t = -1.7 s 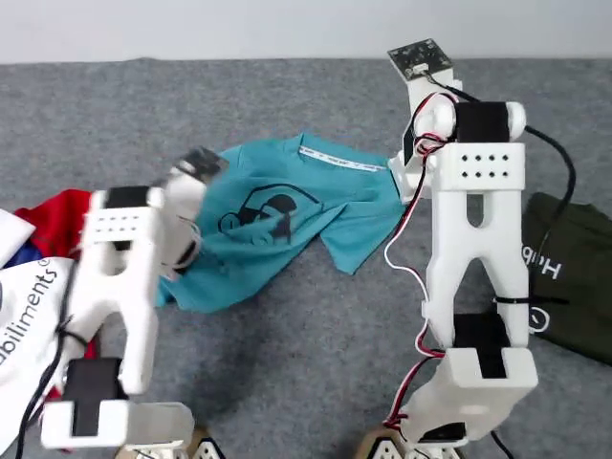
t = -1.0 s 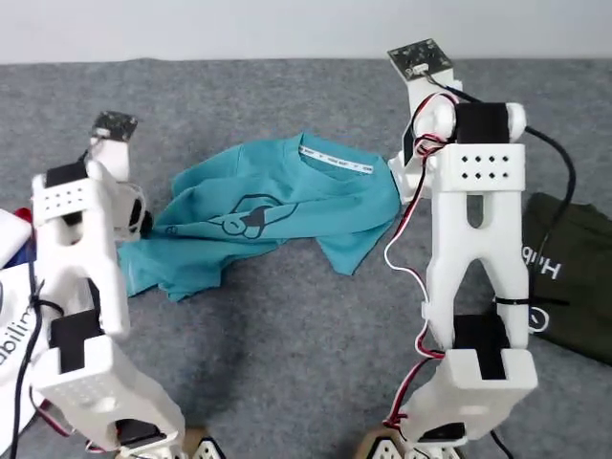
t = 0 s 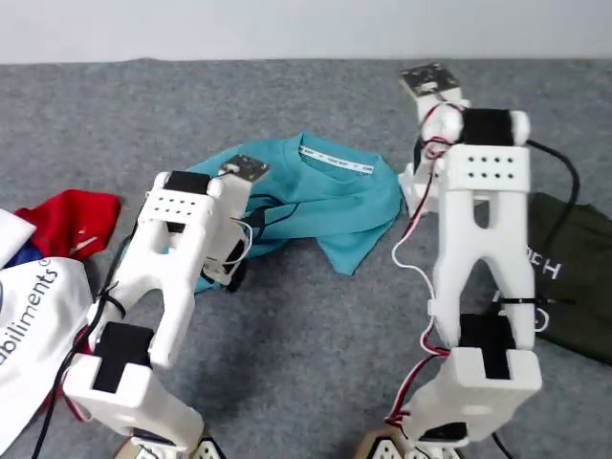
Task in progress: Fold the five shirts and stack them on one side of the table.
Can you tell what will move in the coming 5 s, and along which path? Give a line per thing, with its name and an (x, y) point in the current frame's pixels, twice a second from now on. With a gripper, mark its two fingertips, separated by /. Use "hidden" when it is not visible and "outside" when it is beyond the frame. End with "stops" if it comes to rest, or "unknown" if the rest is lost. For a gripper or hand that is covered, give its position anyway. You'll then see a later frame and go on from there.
teal T-shirt: (270, 213) (270, 213) (270, 213) (270, 213) (266, 211) (250, 216) (234, 220) (226, 211) stops
left gripper: (207, 276)/(232, 291) (202, 277)/(229, 291) (200, 277)/(224, 289) (200, 272)/(207, 275) (170, 255)/(174, 254) (124, 263)/(128, 260) (78, 271)/(81, 267) stops
right gripper: (406, 207)/(424, 196) (418, 209)/(434, 199) (427, 210)/(443, 201) (427, 210)/(443, 201) (417, 215)/(432, 206) (365, 239)/(376, 230) (313, 262)/(321, 254) (292, 210)/(298, 206) (286, 193)/(296, 186) (278, 240)/(296, 230) (285, 250)/(298, 243)

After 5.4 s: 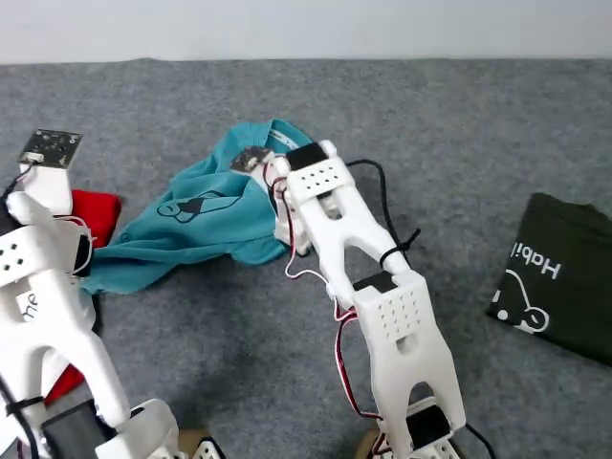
teal T-shirt: (223, 208) (217, 205) (212, 216) (228, 242) (223, 246) (217, 241) (216, 240) (218, 239) stops
left gripper: (83, 266)/(86, 262) (78, 239)/(81, 235) (65, 224)/(70, 222) (80, 244)/(85, 242) (90, 257)/(95, 256) stops
right gripper: (295, 249)/(301, 245) (300, 195)/(306, 191) (328, 208)/(334, 204) (327, 249)/(334, 244) (304, 290)/(317, 282) (279, 255)/(287, 250) (284, 243)/(291, 239) (297, 242)/(303, 238) (298, 233)/(304, 229) (268, 204)/(277, 197) (301, 217)/(317, 208)

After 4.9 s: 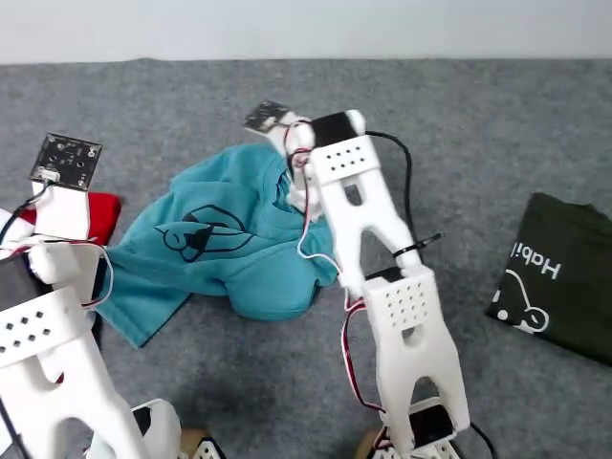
teal T-shirt: (222, 242) (222, 242) (218, 241) (211, 233) (204, 225) (212, 219) (232, 216) (242, 235) (241, 244) stops
left gripper: (93, 260)/(98, 258) (93, 260)/(98, 258) (93, 260)/(98, 258) (87, 250)/(92, 248) (81, 240)/(86, 238) (81, 228)/(86, 226) (81, 228)/(86, 226) (84, 232)/(89, 230) stops
right gripper: (297, 210)/(315, 199) (314, 246)/(328, 244) (266, 207)/(272, 203) (255, 174)/(261, 170) (244, 142)/(250, 138) (280, 128)/(286, 124) (337, 115)/(342, 111) (331, 167)/(337, 164) (304, 202)/(313, 196) (303, 215)/(319, 204) (300, 258)/(319, 247)

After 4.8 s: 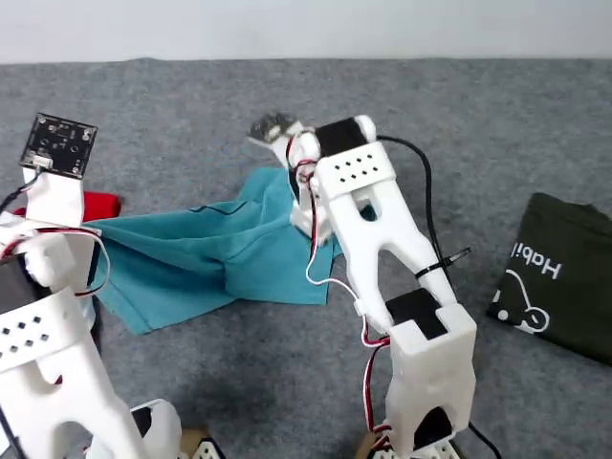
teal T-shirt: (241, 244) (241, 244) (241, 246) (239, 248) (234, 241) (237, 214) (276, 187) (311, 161) (311, 185) (310, 253) (312, 259)
left gripper: (86, 234)/(91, 232) (86, 234)/(91, 232) (91, 241)/(95, 239) (90, 238)/(95, 236) (98, 223)/(103, 221) (87, 162)/(93, 161) (107, 140)/(113, 140) (69, 93)/(76, 93) (11, 76)/(17, 74) (20, 144)/(28, 143) (122, 154)/(128, 154)
right gripper: (306, 234)/(325, 222) (292, 295)/(311, 286) (292, 300)/(308, 298) (291, 296)/(298, 291) (295, 230)/(301, 227) (387, 154)/(394, 149) (454, 94)/(463, 90) (532, 69)/(545, 65) (575, 125)/(589, 123) (564, 209)/(578, 209) (480, 157)/(488, 154)

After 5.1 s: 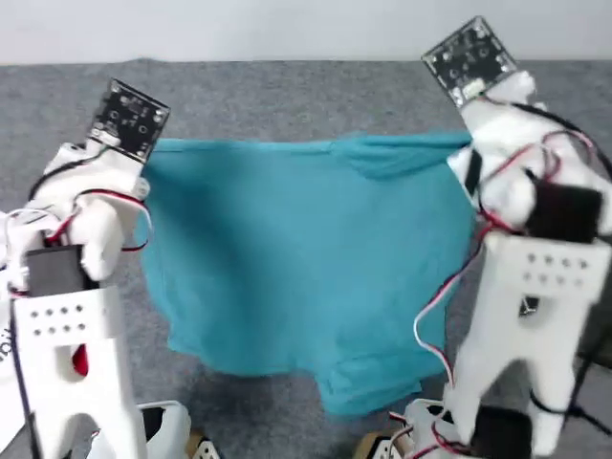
teal T-shirt: (313, 260) (310, 228) (308, 205) (316, 218) (317, 247) (318, 260) (317, 262) (316, 265) stops
left gripper: (142, 156)/(148, 156) (149, 115)/(155, 115) (155, 95)/(161, 95) (172, 137)/(177, 137) (173, 169)/(178, 169) (172, 229)/(178, 228) (173, 265)/(179, 263) (169, 275)/(175, 273) (162, 280)/(171, 283) (150, 247)/(165, 256) (155, 232)/(171, 236)
right gripper: (464, 146)/(471, 143) (443, 93)/(449, 90) (430, 70)/(436, 68) (431, 78)/(437, 76) (427, 153)/(433, 149) (420, 218)/(426, 214) (409, 272)/(415, 268) (406, 297)/(412, 293) (409, 301)/(418, 296) (420, 278)/(435, 268) (414, 242)/(431, 234)

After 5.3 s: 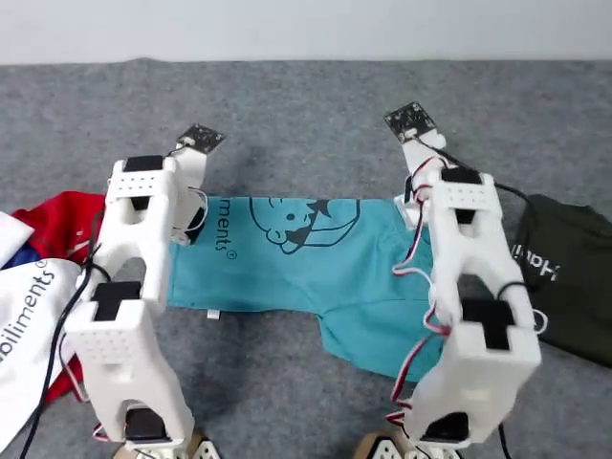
teal T-shirt: (316, 268) (315, 268) (315, 268) (315, 268) (315, 268) (315, 268) (315, 267) (314, 266) (313, 263) (308, 255) (305, 249)
left gripper: (175, 239)/(191, 244) (163, 222)/(179, 223) (212, 235)/(229, 239) (301, 296)/(311, 310) (357, 347)/(358, 368) (364, 357)/(365, 373) (365, 357)/(368, 366) (365, 354)/(368, 361) (363, 340)/(365, 345) (353, 285)/(356, 290) (344, 241)/(348, 245)
right gripper: (406, 228)/(425, 222) (414, 210)/(431, 207) (475, 186)/(493, 182) (539, 232)/(555, 229) (568, 281)/(583, 278) (568, 290)/(582, 286) stops

